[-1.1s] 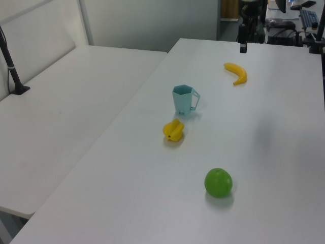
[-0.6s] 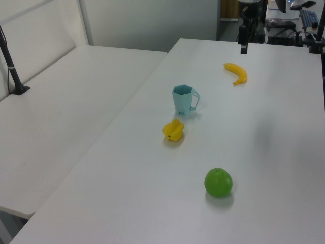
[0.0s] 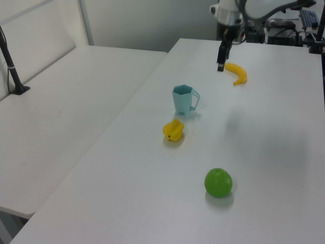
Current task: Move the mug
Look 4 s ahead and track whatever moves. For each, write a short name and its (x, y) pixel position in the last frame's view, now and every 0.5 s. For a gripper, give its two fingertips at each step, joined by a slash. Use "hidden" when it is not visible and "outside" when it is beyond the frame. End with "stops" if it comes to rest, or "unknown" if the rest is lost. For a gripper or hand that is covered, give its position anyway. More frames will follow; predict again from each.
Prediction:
light blue hexagonal mug: (185, 99) (185, 99) (185, 99) (181, 98) (190, 86) (226, 93) (234, 100) (236, 103) (236, 103)
gripper: (226, 59)/(221, 71) (207, 87)/(203, 99) (199, 100)/(196, 111) (196, 104)/(195, 107) (199, 93)/(198, 96) (243, 99)/(241, 102) (249, 109)/(246, 112) (258, 101)/(250, 112) (252, 48)/(243, 61)

